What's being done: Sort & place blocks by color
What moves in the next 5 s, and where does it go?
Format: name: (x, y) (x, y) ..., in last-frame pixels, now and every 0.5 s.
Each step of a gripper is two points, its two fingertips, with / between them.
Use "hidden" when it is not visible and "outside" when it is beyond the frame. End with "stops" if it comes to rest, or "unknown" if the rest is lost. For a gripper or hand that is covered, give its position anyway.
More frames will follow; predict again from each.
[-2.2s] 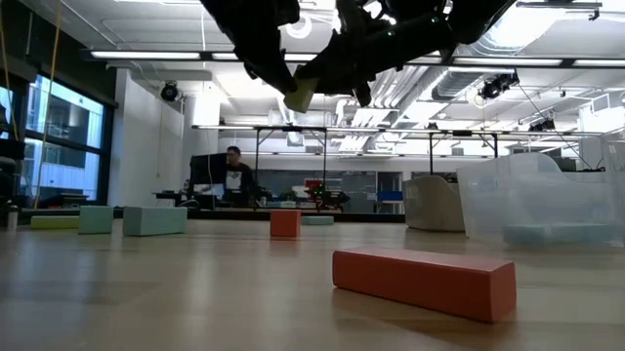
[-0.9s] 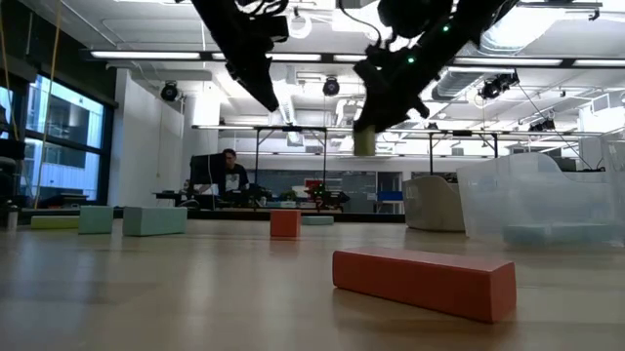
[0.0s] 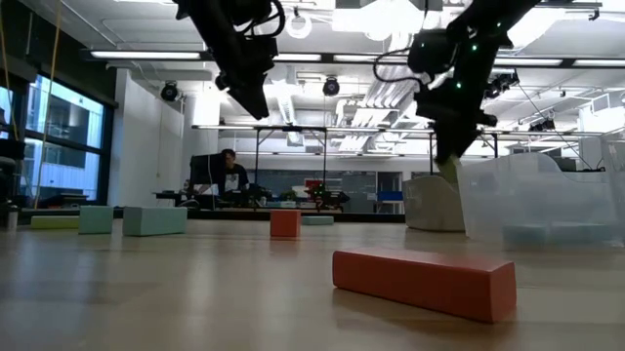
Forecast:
robot's left gripper: (261, 116)/(265, 116) (261, 116)/(265, 116) (261, 116)/(265, 117) (261, 116)/(265, 117) (240, 128)/(250, 126) (216, 137)/(228, 132) (178, 155)/(194, 151) (167, 173)/(186, 172) (149, 206)/(167, 211) (136, 224)/(154, 231) (145, 225)/(152, 229)
robot's right gripper: (441, 164)/(448, 164) (458, 194)/(459, 191) (465, 208)/(464, 203) (471, 205)/(471, 199) (468, 175)/(474, 171) (450, 157)/(460, 157) (448, 154)/(457, 154) (444, 152)/(451, 153) (441, 152)/(448, 153) stops

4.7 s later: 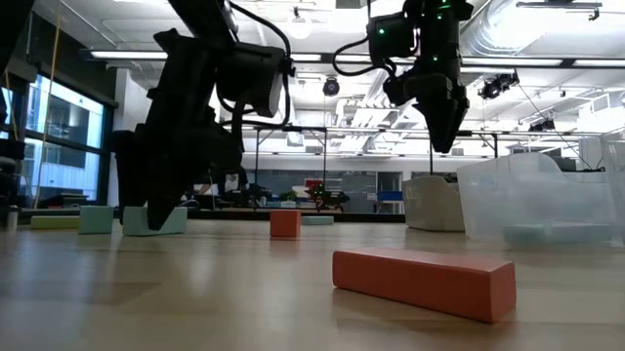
light blue block: (154, 221) (157, 220) (197, 194) (261, 114) (267, 99) (283, 90) (298, 85) (303, 83) (312, 88) (363, 118) (427, 136)
robot's left gripper: (136, 224)/(152, 231) (147, 226)/(149, 227) (187, 200)/(188, 200) (252, 120)/(252, 120) (259, 106)/(259, 106) (278, 97)/(278, 97) (294, 91)/(294, 91) (301, 86)/(301, 86) (301, 89)/(301, 87) (298, 95)/(299, 89) (288, 103)/(290, 98)
robot's right gripper: (439, 152)/(446, 153) (437, 152)/(443, 153) (435, 150)/(441, 153) (409, 140)/(414, 151) (338, 89)/(335, 111) (315, 63)/(308, 84) (310, 58)/(306, 81) (307, 66)/(306, 78) (307, 71)/(307, 80) (352, 107)/(351, 116) (438, 131)/(437, 139)

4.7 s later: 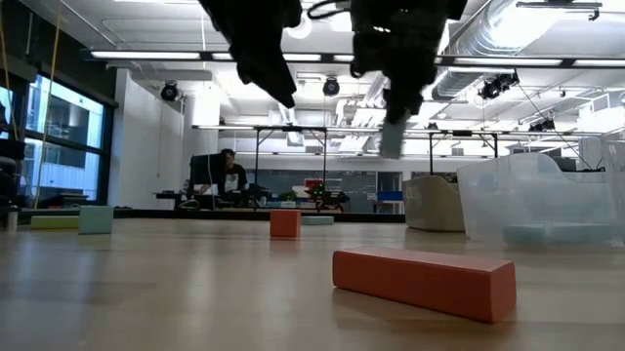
light blue block: (394, 136) (450, 137) (506, 138) (564, 154) (592, 201) (598, 213) (597, 218) (597, 223) stops
robot's left gripper: (291, 101)/(293, 95) (288, 104)/(290, 99) (283, 109)/(285, 105) (279, 112)/(280, 108) (279, 112)/(281, 108) (279, 112)/(281, 107) (279, 112)/(281, 107) (233, 131)/(238, 127) (175, 170)/(180, 169) (122, 189)/(123, 192) (89, 195)/(91, 198)
robot's right gripper: (391, 123)/(390, 132) (481, 129)/(478, 136) (537, 122)/(528, 127) (585, 149)/(574, 152) (621, 192)/(609, 194) (623, 205)/(605, 208) (618, 177)/(591, 183) (564, 151)/(546, 157) (511, 133)/(499, 140) (490, 136)/(483, 143) (477, 137)/(471, 144)

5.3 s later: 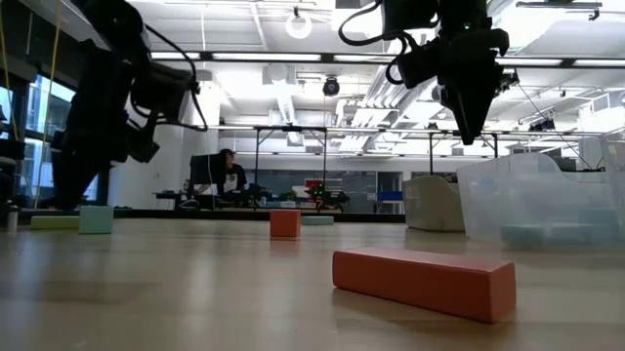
flat yellow block: (56, 222) (56, 222) (56, 222) (58, 222) (108, 187) (159, 152) (209, 117) (235, 89) (249, 85) (253, 94) (258, 112)
robot's left gripper: (63, 206)/(65, 210) (50, 215)/(51, 219) (47, 222)/(48, 227) (43, 228)/(43, 230) (73, 222)/(73, 222) (140, 176)/(140, 176) (201, 125)/(201, 125) (237, 90)/(237, 90) (243, 93)/(243, 93) (247, 102)/(247, 102) (248, 124)/(248, 124)
robot's right gripper: (474, 137)/(469, 144) (474, 137)/(469, 144) (474, 137)/(469, 144) (474, 138)/(469, 145) (471, 137)/(466, 144) (454, 133)/(453, 144) (380, 108)/(389, 129) (308, 49)/(319, 83) (289, 33)/(301, 65) (283, 55)/(298, 87) (273, 82)/(291, 113)

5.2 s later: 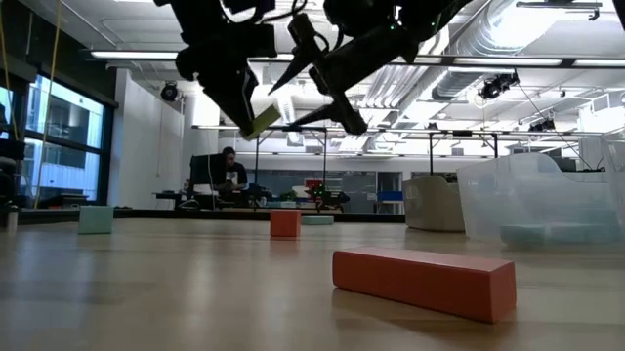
flat yellow block: (261, 122) (269, 124) (272, 123) (275, 126) (278, 130) (303, 131) (364, 131) (424, 130) (448, 157) (448, 182) hidden
robot's left gripper: (250, 134)/(250, 134) (260, 134)/(260, 134) (262, 133)/(262, 133) (265, 132)/(265, 132) (266, 131)/(264, 132) (257, 135)/(250, 138) (259, 136)/(257, 138) (254, 141)/(256, 142) (253, 142)/(257, 143) (258, 140)/(262, 140) (258, 140)/(263, 140)
robot's right gripper: (269, 94)/(288, 124) (267, 108)/(286, 137) (273, 117)/(281, 129) (276, 119)/(279, 124) (276, 120)/(279, 125) (301, 145)/(305, 149) (356, 140)/(359, 143) (423, 123)/(426, 123) (445, 157)/(449, 157) (436, 189)/(440, 190) (435, 195)/(440, 196)

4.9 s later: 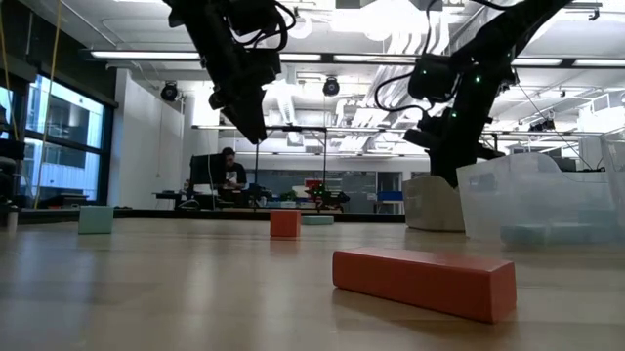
robot's left gripper: (258, 140)/(263, 140) (258, 140)/(263, 140) (257, 140)/(262, 141) (256, 142)/(261, 142) (258, 143)/(260, 137) (260, 145)/(258, 139) (267, 194)/(260, 193) (285, 195)/(279, 196) (283, 222)/(276, 227) (283, 221)/(278, 225) (282, 233)/(281, 233)
robot's right gripper: (435, 194)/(440, 195) (434, 195)/(443, 197) (424, 184)/(439, 189) (429, 170)/(444, 174) (420, 140)/(435, 143) (412, 93)/(425, 96) (405, 73)/(417, 77) stops

